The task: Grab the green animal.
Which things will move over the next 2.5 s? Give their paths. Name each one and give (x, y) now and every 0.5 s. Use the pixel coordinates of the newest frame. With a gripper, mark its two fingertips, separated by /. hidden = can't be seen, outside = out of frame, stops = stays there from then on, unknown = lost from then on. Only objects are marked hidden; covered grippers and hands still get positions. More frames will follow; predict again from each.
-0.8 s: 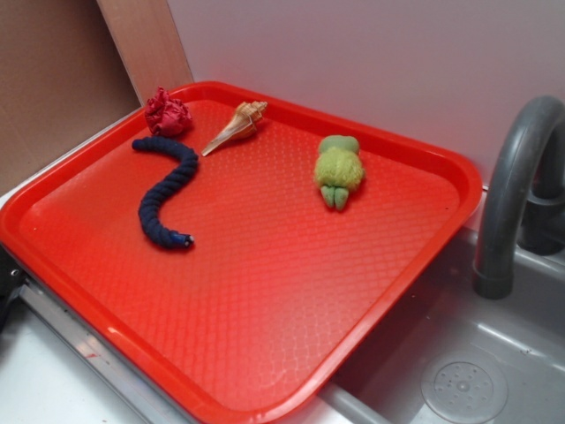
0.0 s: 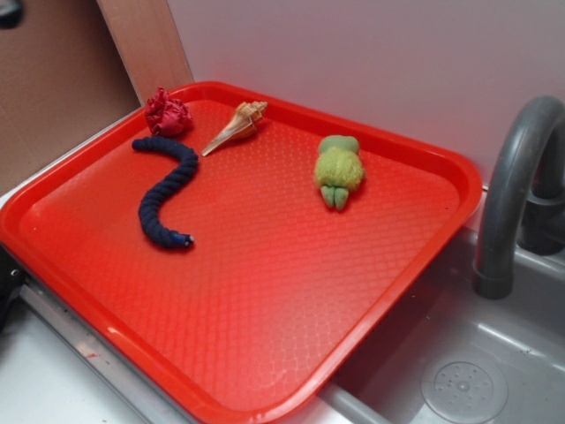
green plush animal: (339, 170) (339, 170) (339, 170) (340, 170) (343, 170) (234, 142)
black robot gripper: outside (159, 72)/(203, 60) (237, 122)/(284, 112) (305, 165)/(355, 154) (328, 167)/(363, 163) (235, 128)/(260, 140)

